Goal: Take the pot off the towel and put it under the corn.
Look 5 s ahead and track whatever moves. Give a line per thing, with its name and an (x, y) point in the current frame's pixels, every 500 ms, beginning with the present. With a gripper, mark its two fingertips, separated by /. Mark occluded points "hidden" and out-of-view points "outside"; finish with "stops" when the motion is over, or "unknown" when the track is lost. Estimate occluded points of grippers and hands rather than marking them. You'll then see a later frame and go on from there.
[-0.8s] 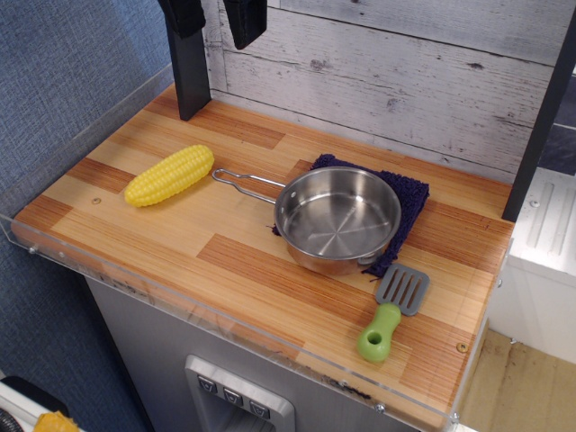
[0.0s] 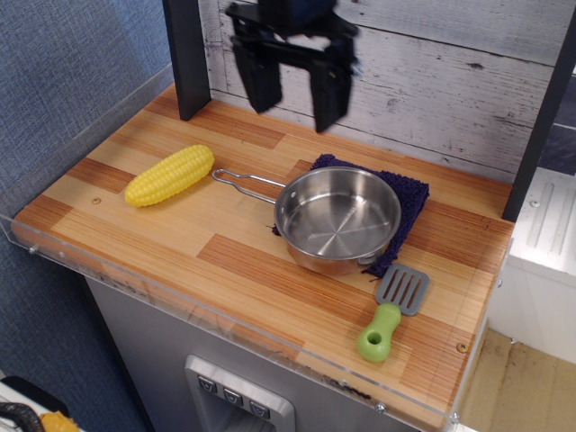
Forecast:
steel pot with wire handle: (331, 219) (331, 219) (331, 219) (313, 226) (283, 238) (288, 217) (254, 138) (236, 172) (218, 200) (196, 210) (179, 210)
purple folded towel: (352, 213) (352, 213) (352, 213) (351, 212) (348, 211) (361, 207) stops
black robot gripper: (265, 110)/(326, 129) (288, 163)/(348, 189) (311, 216)/(369, 249) (320, 253)/(362, 281) (320, 279)/(337, 293) (309, 227)/(325, 238) (271, 131)/(286, 139) (258, 174)/(273, 182) (246, 213)/(261, 222) (230, 231)/(246, 241) (214, 231)/(231, 241)

